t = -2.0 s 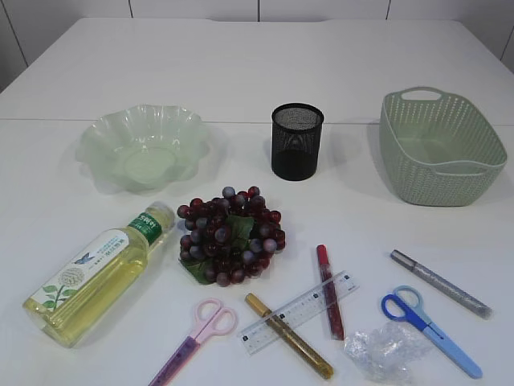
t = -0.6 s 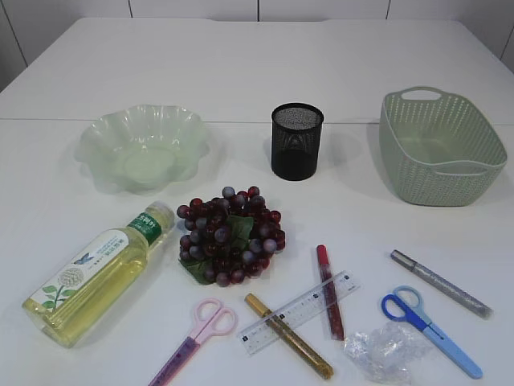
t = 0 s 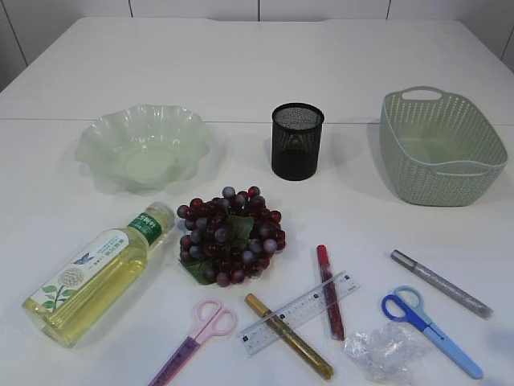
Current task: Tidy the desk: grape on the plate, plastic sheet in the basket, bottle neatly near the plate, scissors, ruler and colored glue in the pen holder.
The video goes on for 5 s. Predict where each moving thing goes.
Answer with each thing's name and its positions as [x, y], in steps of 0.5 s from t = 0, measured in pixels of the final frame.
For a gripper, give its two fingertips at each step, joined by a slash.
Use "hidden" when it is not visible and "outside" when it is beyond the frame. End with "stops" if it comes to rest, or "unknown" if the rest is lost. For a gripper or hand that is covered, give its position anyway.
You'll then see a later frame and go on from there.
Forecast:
bunch of dark red grapes: [231, 236] [231, 236] [231, 236] [231, 236] [231, 236] [231, 236] [231, 237] [231, 237] [230, 238] [222, 240] [220, 208]
robot's left gripper: outside outside [109, 103]/[146, 121] [194, 178]/[220, 204] [202, 190]/[226, 216] [212, 189]/[237, 213] [213, 204]/[237, 229] [220, 208]/[229, 218] [227, 212]/[236, 222] [207, 207]/[217, 216] [213, 167]/[226, 175]

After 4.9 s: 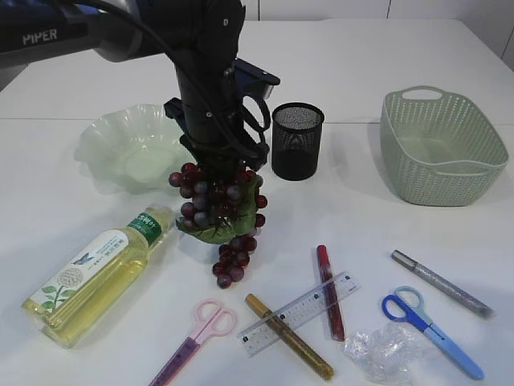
bunch of dark red grapes: [221, 211] [219, 189] [202, 128] [152, 82] [105, 60] [84, 58] [108, 93] [132, 128] [139, 141] [143, 148] [143, 148]
robot's left gripper: [212, 170]/[225, 178] [211, 149]/[225, 157] [196, 91]/[211, 98] [140, 38]/[159, 45] [66, 16]/[86, 21] [75, 17]/[94, 20] [108, 76]/[125, 79] [111, 106]/[127, 106] [122, 115]/[144, 114] [114, 112]/[148, 110] [65, 58]/[106, 58]

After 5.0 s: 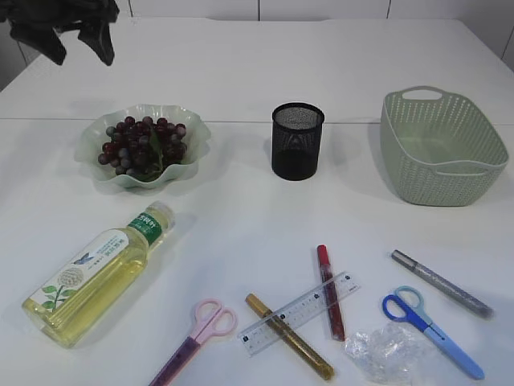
crumpled clear plastic sheet: [387, 352] [387, 352] [387, 352] [387, 352] [387, 352] [387, 352] [391, 354] [395, 356] [397, 358] [397, 360] [385, 307]
robot's left gripper: [65, 58]/[106, 58] outside outside outside outside outside outside stops
robot's right gripper: outside outside [449, 335]/[493, 341] [447, 321]/[491, 308] [418, 348]/[465, 330] [388, 337]/[436, 322] [369, 344]/[419, 329] [367, 365]/[416, 349] [370, 370]/[411, 357] [378, 366]/[390, 363] [375, 338]/[386, 336]

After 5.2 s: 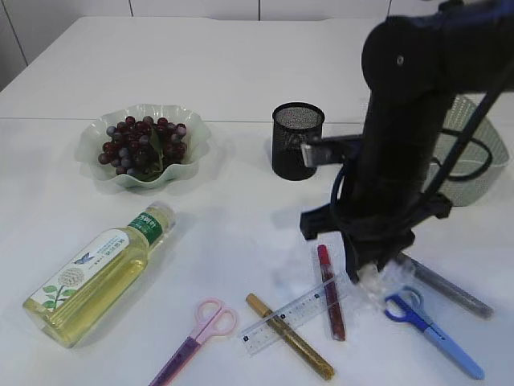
crumpled clear plastic sheet: [379, 283] [381, 115] [459, 96] [491, 86] [466, 121] [446, 159] stops
robot's left gripper: outside outside outside outside outside outside outside outside/[10, 36] [28, 145]/[69, 158] [70, 189]/[109, 204] [94, 230]/[134, 244]
robot's right gripper: [357, 290]/[368, 288] [357, 105]/[367, 104] [491, 53]/[501, 54] [478, 78]/[488, 78] [452, 77]/[483, 79] [448, 84]/[484, 86] [448, 78]/[485, 81] outside outside outside outside

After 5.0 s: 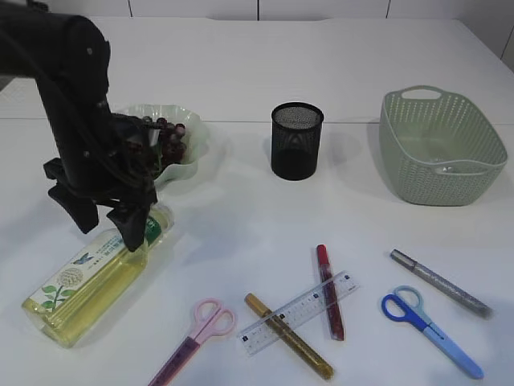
bottle of yellow tea: [96, 276] [96, 276] [95, 275] [94, 274] [79, 270] [58, 264] [40, 232] [26, 178] [41, 158] [67, 160] [89, 164]
robot's left gripper: [93, 227]/[133, 241] [101, 251]/[138, 266] [102, 254]/[137, 269] [104, 256]/[131, 267] [90, 258]/[122, 262] [69, 244]/[104, 246] [28, 179]/[67, 177] [7, 157]/[45, 154] [20, 134]/[57, 135] [51, 148]/[85, 150] [81, 152]/[113, 155]

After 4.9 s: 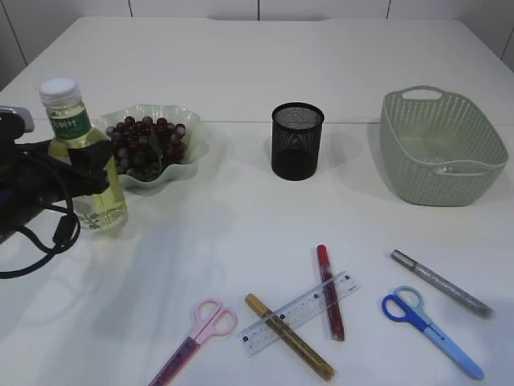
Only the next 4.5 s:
bottle of yellow tea: [87, 161] [98, 176] stops
robot's left gripper: [76, 144]/[109, 146] [90, 160]/[120, 163] [91, 160]/[122, 163] [87, 159]/[127, 164] [76, 128]/[118, 133] [56, 93]/[98, 99] outside/[47, 79] outside outside outside
robot's right gripper: outside outside outside outside outside outside outside outside outside [489, 309]/outside

